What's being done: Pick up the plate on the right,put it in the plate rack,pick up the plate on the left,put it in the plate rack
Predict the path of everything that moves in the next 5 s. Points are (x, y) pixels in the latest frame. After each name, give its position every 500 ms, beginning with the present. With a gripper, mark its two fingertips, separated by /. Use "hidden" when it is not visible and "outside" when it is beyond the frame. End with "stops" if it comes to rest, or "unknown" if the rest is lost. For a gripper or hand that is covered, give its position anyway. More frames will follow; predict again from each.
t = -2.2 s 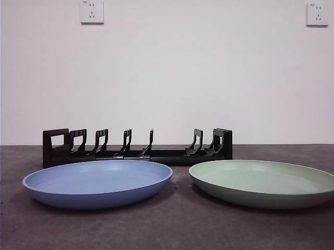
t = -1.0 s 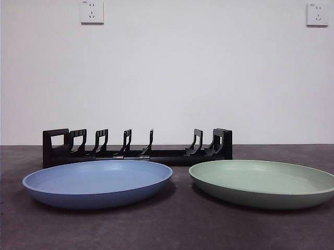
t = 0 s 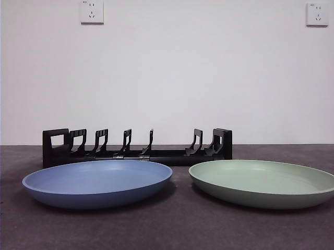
green plate: (264, 184) (264, 184) (264, 184) (264, 184) (264, 184) (264, 184) (261, 181) (257, 143) (248, 76) (238, 53) (231, 49)
left gripper: outside outside outside outside outside outside (64, 5)/(74, 0) (92, 9)/(105, 0) (132, 21)/(146, 0) (163, 49)/(179, 8) (170, 59)/(183, 27)
right gripper: outside outside (315, 59)/(333, 64) (300, 122)/(333, 127) (294, 156)/(333, 159) (299, 175)/(329, 174) (311, 175)/(318, 174) (308, 135)/(316, 135) (301, 71)/(309, 72) (293, 50)/(302, 52) (285, 48)/(294, 50)

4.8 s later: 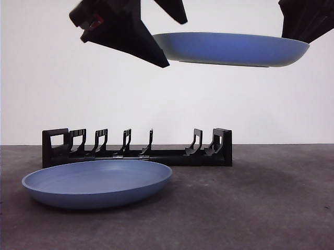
green plate: (231, 49) (231, 49) (224, 51) (210, 54) (185, 50) (131, 27) (91, 52) (88, 89) (88, 111) (86, 115) (90, 117)
left gripper: (166, 66)/(185, 22) (177, 49)/(179, 35) (174, 59)/(176, 45) (172, 66)/(172, 51) (174, 70)/(173, 55) outside (92, 20)/(87, 20) (90, 65)/(86, 64) (92, 89)/(87, 88) (89, 95)/(85, 95) (96, 91)/(89, 94)
right gripper: (285, 48)/(294, 51) (285, 47)/(294, 50) (276, 43)/(286, 50) (260, 29)/(269, 47) (248, 0)/(265, 14) outside (250, 26)/(279, 50) (221, 54)/(251, 79) (213, 55)/(243, 79) (210, 55)/(240, 78) (209, 55)/(240, 78)

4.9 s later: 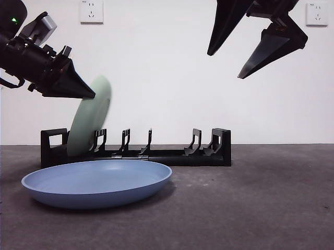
blue plate: (97, 184) (97, 184) (97, 184) (97, 184) (97, 184) (97, 184) (110, 169) (156, 99) (183, 37) (188, 26) (188, 32)
left gripper: (94, 96)/(87, 97) (101, 80)/(93, 86) (94, 28)/(82, 41) outside outside outside outside (104, 31)/(125, 16) (115, 47)/(137, 10) (131, 47)/(145, 11) (145, 39)/(148, 17)
right gripper: (209, 55)/(240, 78) (209, 55)/(239, 78) (207, 57)/(236, 78) (180, 112)/(209, 129) (159, 158)/(186, 169) (157, 178)/(170, 184) (174, 161)/(183, 164) (217, 92)/(225, 95) (240, 36)/(249, 40) (246, 21)/(256, 29) (247, 13)/(259, 28)

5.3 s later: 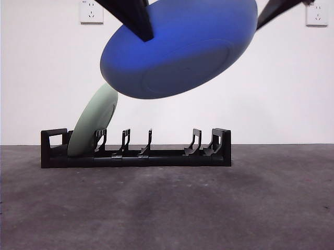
blue plate: (179, 44) (181, 20) (156, 65) (143, 96) (142, 117) (145, 120) stops
left gripper: (149, 39)/(151, 19) outside (165, 47)/(158, 46) (153, 81)/(147, 81) (153, 104)/(145, 104) (158, 100)/(145, 103) (154, 71)/(139, 77) (126, 20)/(111, 31) outside outside outside

